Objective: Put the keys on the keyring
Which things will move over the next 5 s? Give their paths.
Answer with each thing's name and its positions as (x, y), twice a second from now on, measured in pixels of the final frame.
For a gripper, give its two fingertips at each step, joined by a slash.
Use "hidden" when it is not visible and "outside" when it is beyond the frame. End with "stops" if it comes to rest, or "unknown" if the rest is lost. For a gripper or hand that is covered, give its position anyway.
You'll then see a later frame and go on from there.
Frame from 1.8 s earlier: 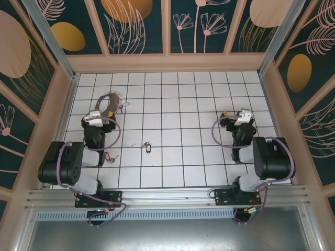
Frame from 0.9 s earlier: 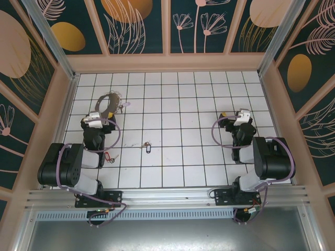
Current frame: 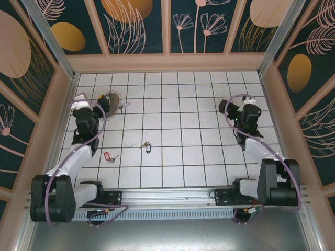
large metal keyring plate with small rings: (107, 106) (107, 106) (107, 106) (108, 106) (130, 108) (155, 113) (157, 118) (155, 119) (158, 120) (161, 122) (164, 123)
key with lilac tag: (124, 107) (124, 107) (124, 107) (125, 107) (145, 109) (169, 112) (172, 114) (171, 115) (174, 118) (178, 123) (181, 126)
robot's left gripper: (83, 104)/(100, 96) (97, 105)/(113, 97) (108, 99)/(121, 90) (112, 103)/(125, 94) (128, 104)/(140, 96) (161, 112)/(172, 106) (149, 112)/(162, 105) (133, 119)/(144, 111) (140, 119)/(149, 113) (147, 115)/(155, 109) (155, 113)/(163, 108)
robot's right gripper: (224, 101)/(239, 107) (205, 105)/(218, 109) (195, 106)/(207, 109) (194, 107)/(206, 111) (191, 110)/(203, 114) (191, 112)/(202, 116) (180, 105)/(189, 107) (160, 103)/(167, 103) (159, 105)/(164, 104) (165, 113)/(168, 113) (180, 116)/(185, 117)

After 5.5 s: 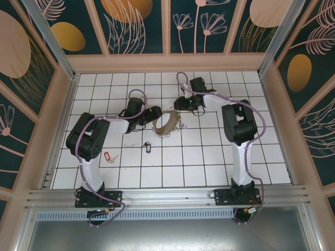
large metal keyring plate with small rings: (166, 123) (166, 124) (163, 126) (162, 127) (162, 128) (161, 130) (160, 130) (164, 130) (166, 130) stops
robot's left gripper: (152, 117)/(160, 112) (154, 118)/(161, 114) (155, 118)/(162, 114) (156, 117)/(163, 113) (152, 122)/(161, 118) (151, 124)/(158, 121) (152, 123)/(159, 120) (149, 124)/(159, 120) (153, 122)/(163, 120) (159, 123)/(162, 123) (162, 122)/(163, 122)
robot's right gripper: (175, 107)/(180, 108) (173, 113)/(178, 113) (173, 114)/(177, 115) (172, 116)/(176, 117) (172, 117)/(178, 118) (170, 119)/(174, 120) (171, 120)/(173, 121) (176, 118)/(176, 118) (177, 116)/(177, 117) stops

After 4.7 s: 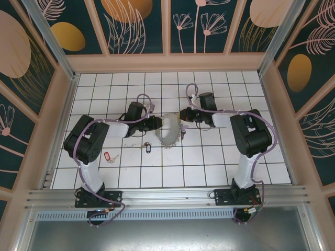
large metal keyring plate with small rings: (168, 130) (168, 127) (163, 111) (161, 109) (163, 101) (161, 97) (160, 100) (158, 103) stops
key with lilac tag: (184, 131) (181, 130) (179, 115) (172, 115) (174, 107) (170, 105) (166, 112) (161, 120) (161, 119) (163, 117) (164, 115)
robot's left gripper: (161, 123)/(163, 123) (163, 120)/(163, 120) (157, 104)/(157, 104) (154, 104)/(154, 104) (155, 90)/(155, 90) (159, 86)/(159, 86) (158, 89)/(158, 89) (156, 93)/(156, 93) (157, 93)/(158, 93) (159, 94)/(159, 94) (160, 95)/(160, 95)
robot's right gripper: (179, 115)/(179, 115) (179, 115)/(180, 116) (188, 100)/(193, 99) (201, 95)/(207, 94) (191, 112)/(196, 109) (182, 115)/(185, 110) (171, 119)/(173, 115) (168, 115)/(170, 112) (168, 116)/(170, 113) (166, 118)/(167, 115) (164, 115)/(165, 112)

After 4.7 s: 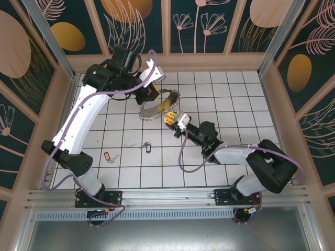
robot's right gripper: (164, 116)/(166, 114) (164, 113)/(165, 111) (166, 110)/(166, 110) (167, 110)/(167, 110) (165, 107)/(165, 107) (167, 105)/(167, 105) (165, 113)/(168, 110) (170, 113)/(170, 112) (165, 113)/(166, 112) (161, 111)/(163, 109) (166, 111)/(168, 109)

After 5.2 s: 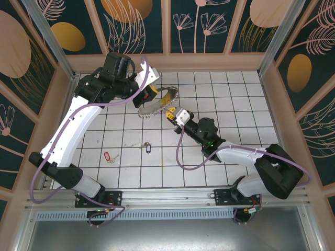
robot's right gripper: (167, 111)/(169, 109) (166, 111)/(167, 110) (165, 107)/(167, 105) (165, 106)/(167, 104) (164, 106)/(166, 104) (163, 107)/(165, 104) (163, 105)/(165, 103) (164, 105)/(165, 103) (163, 105)/(165, 103) (164, 107)/(166, 105) (165, 106)/(165, 106)

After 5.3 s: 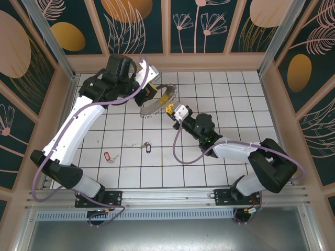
robot's right gripper: (167, 106)/(167, 106) (172, 104)/(172, 104) (173, 108)/(173, 107) (169, 107)/(170, 106) (171, 111)/(173, 108) (171, 115)/(173, 112) (166, 112)/(167, 109) (164, 111)/(165, 109) stops

